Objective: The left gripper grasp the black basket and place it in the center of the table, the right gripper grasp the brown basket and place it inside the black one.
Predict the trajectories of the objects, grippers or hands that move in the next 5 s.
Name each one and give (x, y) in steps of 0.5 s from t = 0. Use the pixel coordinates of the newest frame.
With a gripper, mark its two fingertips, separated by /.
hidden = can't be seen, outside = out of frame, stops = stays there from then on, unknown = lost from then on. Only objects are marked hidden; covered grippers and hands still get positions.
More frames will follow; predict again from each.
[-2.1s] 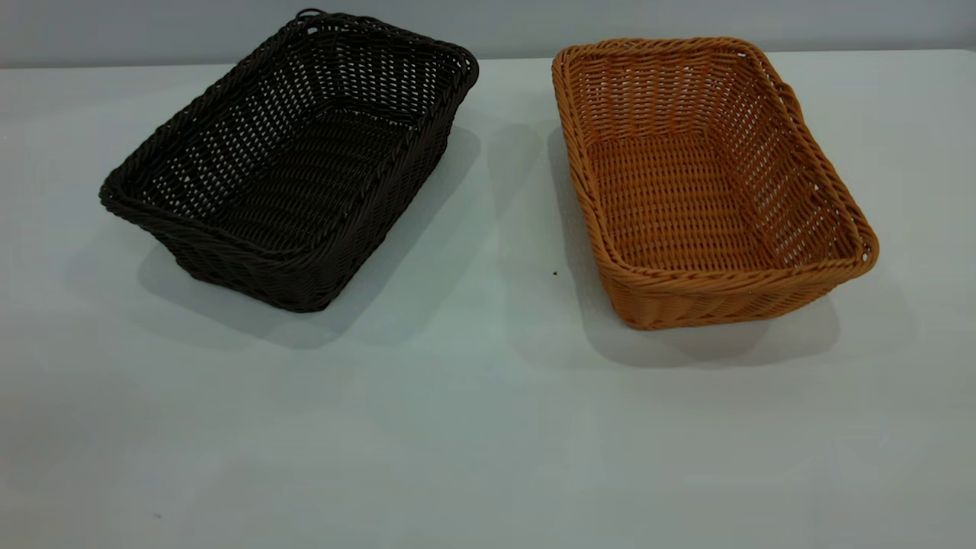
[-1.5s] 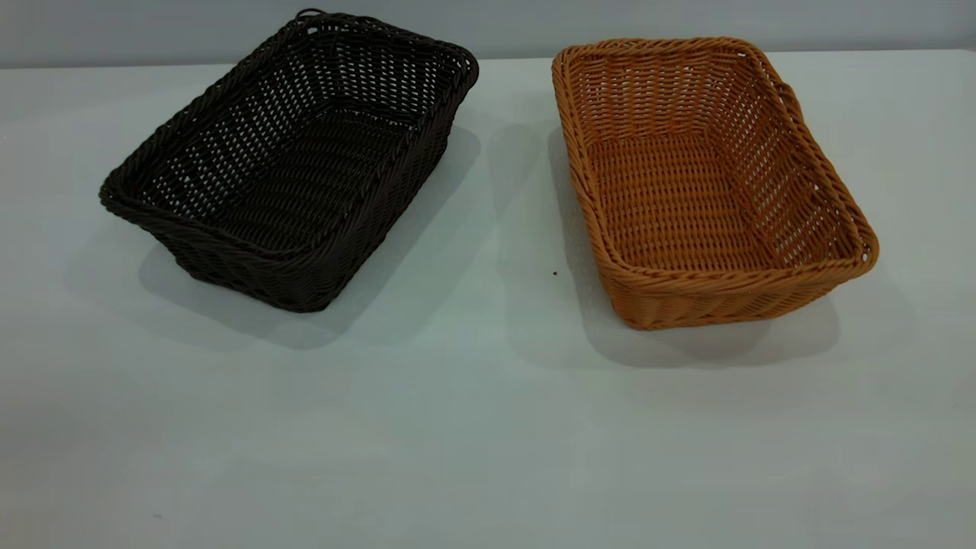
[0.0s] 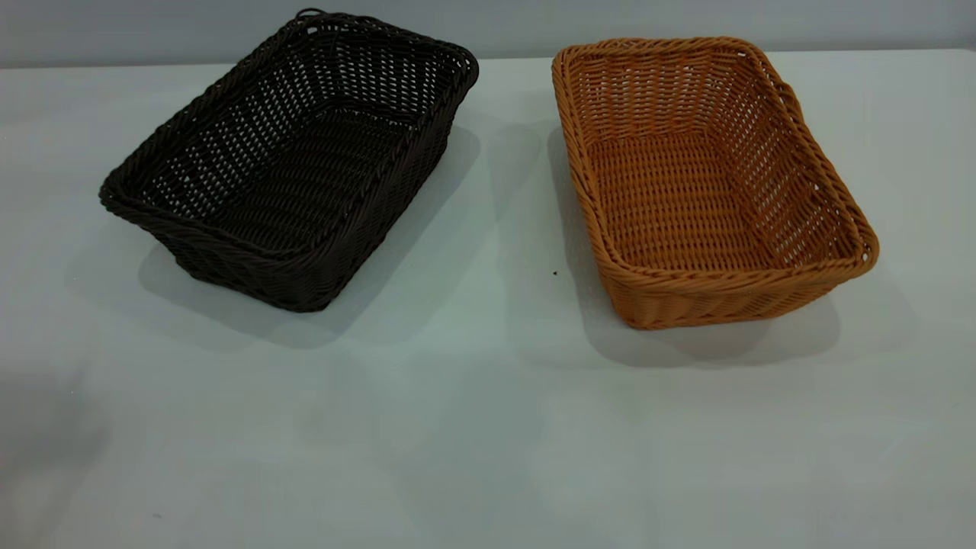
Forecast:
black wicker basket: (294, 163) (294, 163) (294, 163) (294, 163) (291, 143) (287, 128) (285, 130) (285, 127) (289, 134) (352, 177) (460, 240)
brown wicker basket: (703, 183) (703, 183) (703, 183) (703, 183) (703, 183) (703, 183) (703, 183) (668, 181) (701, 99) (766, 13) (769, 6)
robot's left gripper: outside outside (195, 39)/(246, 50) (235, 106)/(276, 118) (261, 125)/(267, 127) (240, 44)/(247, 47) (239, 46)/(246, 49) (239, 45)/(246, 48) (244, 42)/(249, 46) (379, 100)/(381, 105) (493, 156)/(492, 162)
robot's right gripper: outside outside outside outside outside (832, 237)/(896, 296) (754, 255)/(801, 313) (753, 286)/(772, 313) (809, 158)/(813, 165) (886, 16)/(890, 24) outside

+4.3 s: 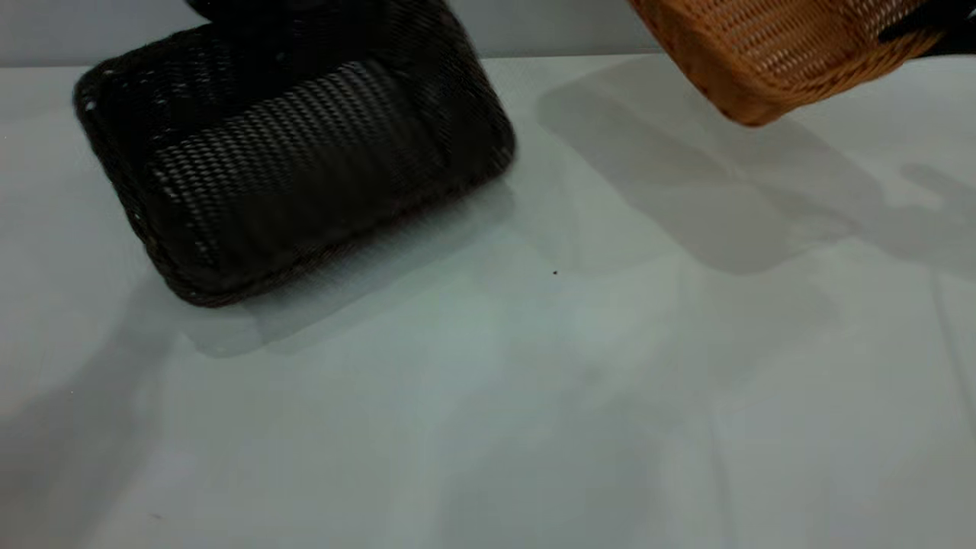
black wicker basket: (293, 143) (428, 220) (499, 265) (495, 286) (493, 299) (493, 299) (493, 299) (492, 299) (489, 301) (479, 304) (474, 305)
brown wicker basket: (762, 18) (770, 7) (767, 6) (764, 7) (755, 6) (609, 50) (469, 138) (487, 190) (479, 223) (483, 243) (486, 252)
robot's left gripper: (285, 53)/(289, 59) (457, 133)/(456, 138) (524, 170)/(523, 178) (523, 155)/(523, 196) outside/(405, 20) outside outside stops
robot's right gripper: (880, 46)/(884, 54) outside outside outside outside (764, 23)/(770, 31) (687, 124)/(697, 129) (700, 144)/(710, 147) (685, 178)/(695, 181) (674, 209)/(685, 211) (688, 198)/(724, 201)

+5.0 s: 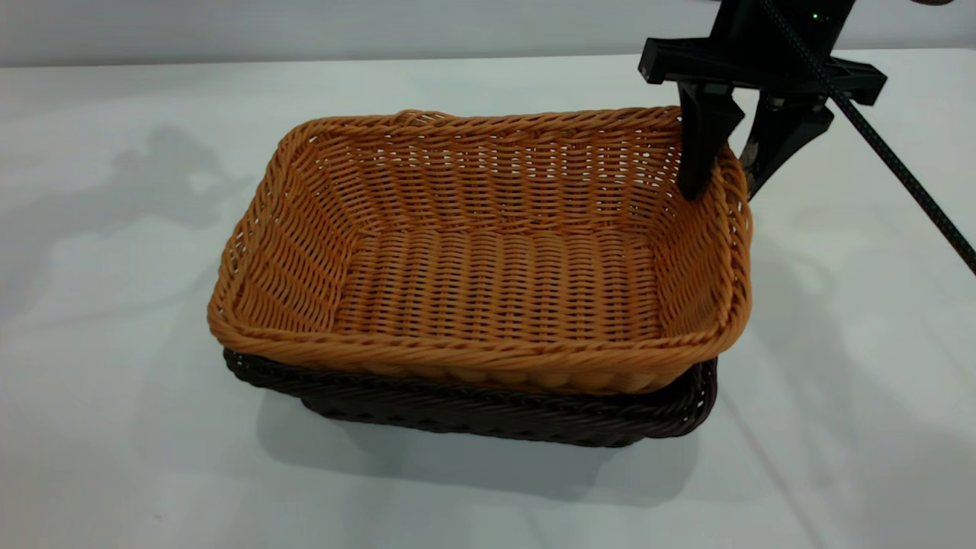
robot's right gripper: (688, 198)/(724, 201) (662, 156)/(726, 160) outside outside stops

